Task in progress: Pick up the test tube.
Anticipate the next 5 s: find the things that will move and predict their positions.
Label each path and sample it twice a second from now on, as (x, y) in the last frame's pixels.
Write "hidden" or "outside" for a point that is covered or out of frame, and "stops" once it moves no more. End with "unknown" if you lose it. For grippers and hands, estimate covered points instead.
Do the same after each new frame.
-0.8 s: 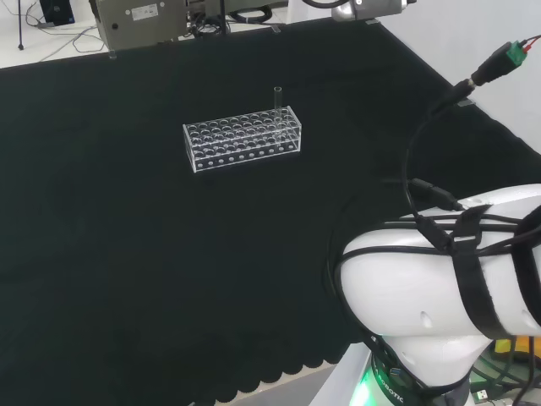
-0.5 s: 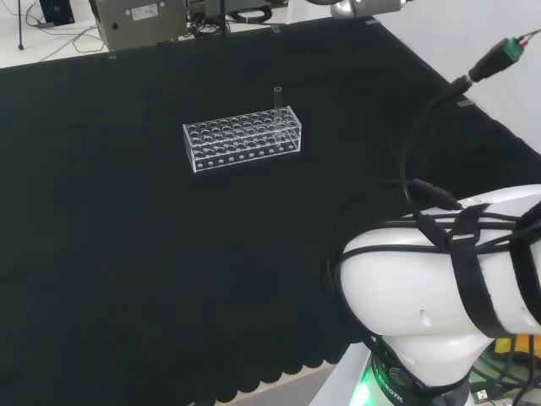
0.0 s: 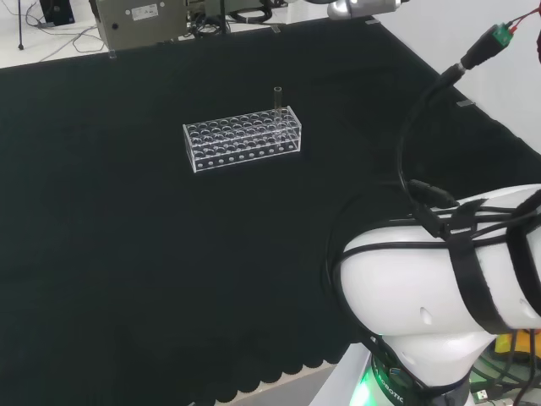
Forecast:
robot's hand: outside outside outside outside (271, 10) (273, 37) (272, 60) (271, 76) (274, 88) stops

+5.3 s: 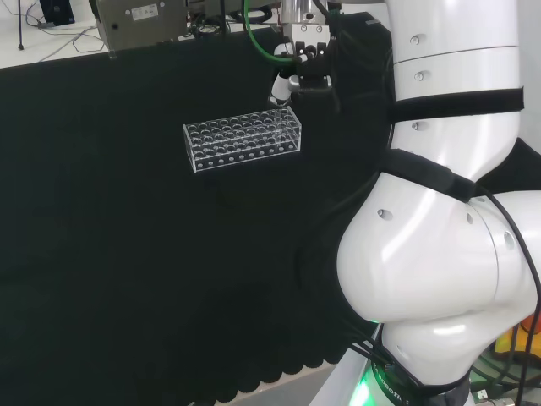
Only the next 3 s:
clear glass test tube: (278, 115) (278, 115) (278, 115) (278, 113) (278, 107) (277, 95) (278, 78)
robot's hand: (278, 93) (278, 93) (277, 96) (278, 91) (277, 88) (279, 74) (279, 57)

